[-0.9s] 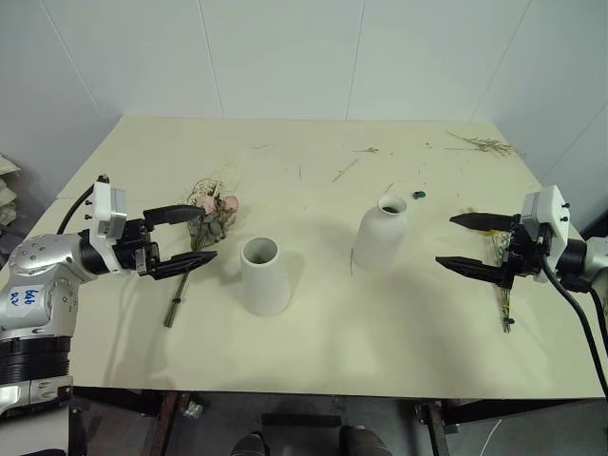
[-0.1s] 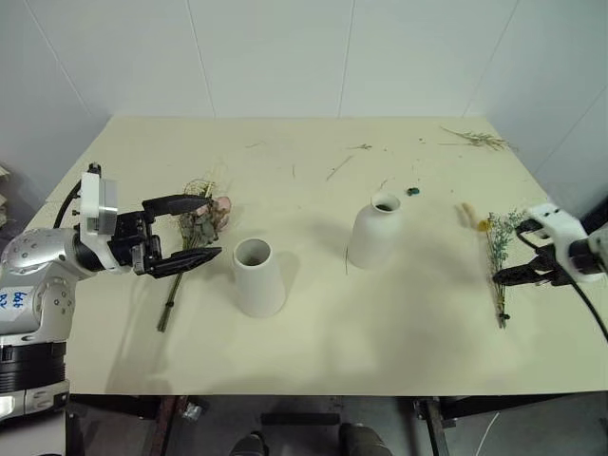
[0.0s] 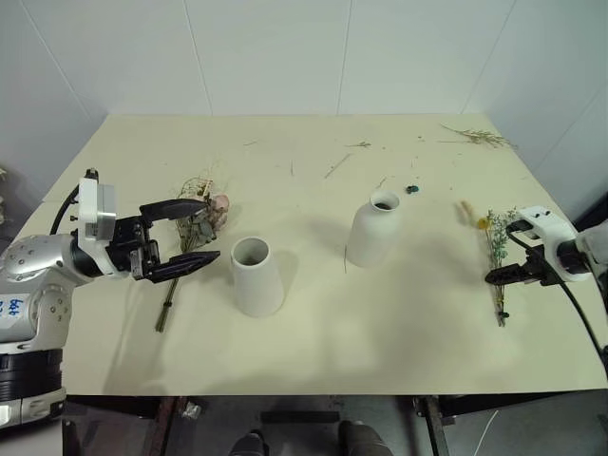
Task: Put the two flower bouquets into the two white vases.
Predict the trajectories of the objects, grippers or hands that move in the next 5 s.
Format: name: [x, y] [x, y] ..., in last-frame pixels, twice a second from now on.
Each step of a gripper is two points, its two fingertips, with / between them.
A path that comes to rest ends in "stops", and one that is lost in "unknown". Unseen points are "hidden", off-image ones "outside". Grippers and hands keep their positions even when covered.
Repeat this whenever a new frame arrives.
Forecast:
yellow flower bouquet: [497, 255] [497, 255] [491, 209] [465, 63] [432, 108] [398, 153] [402, 157] stops
pink rose bouquet: [199, 233] [199, 233] [199, 233] [199, 233] [199, 233] [199, 233] [199, 233] [199, 233] [199, 233] [211, 202] [204, 101]
left gripper: [208, 204]/[220, 253] [195, 210]/[213, 259] [210, 197]/[224, 247] [227, 184]/[239, 228] [225, 183]/[238, 227] [223, 181]/[237, 225] [180, 193]/[205, 224] [178, 246]/[198, 258] [187, 268]/[199, 274] [196, 240]/[205, 244] [216, 166]/[225, 169]
right gripper: [503, 272]/[485, 278] [497, 271]/[485, 276] [498, 232]/[491, 236] [445, 92]/[436, 97] [425, 125]/[409, 132] [405, 158]/[382, 167] [459, 145]/[429, 172] [467, 185]/[455, 225] [453, 206]/[449, 252] [451, 207]/[446, 253] [440, 214]/[437, 259]

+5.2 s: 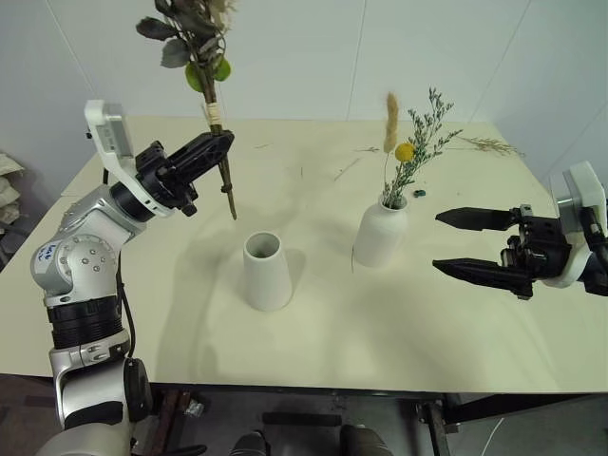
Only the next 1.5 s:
pink rose bouquet: [199, 55] [238, 72] [250, 131] [218, 163]
left gripper: [225, 133]/[235, 136] [257, 164]/[264, 169] [253, 187]/[272, 197] [213, 197]/[229, 228]
right gripper: [435, 218]/[432, 263] [433, 211]/[427, 254] [431, 210]/[422, 252] [441, 212]/[433, 254]

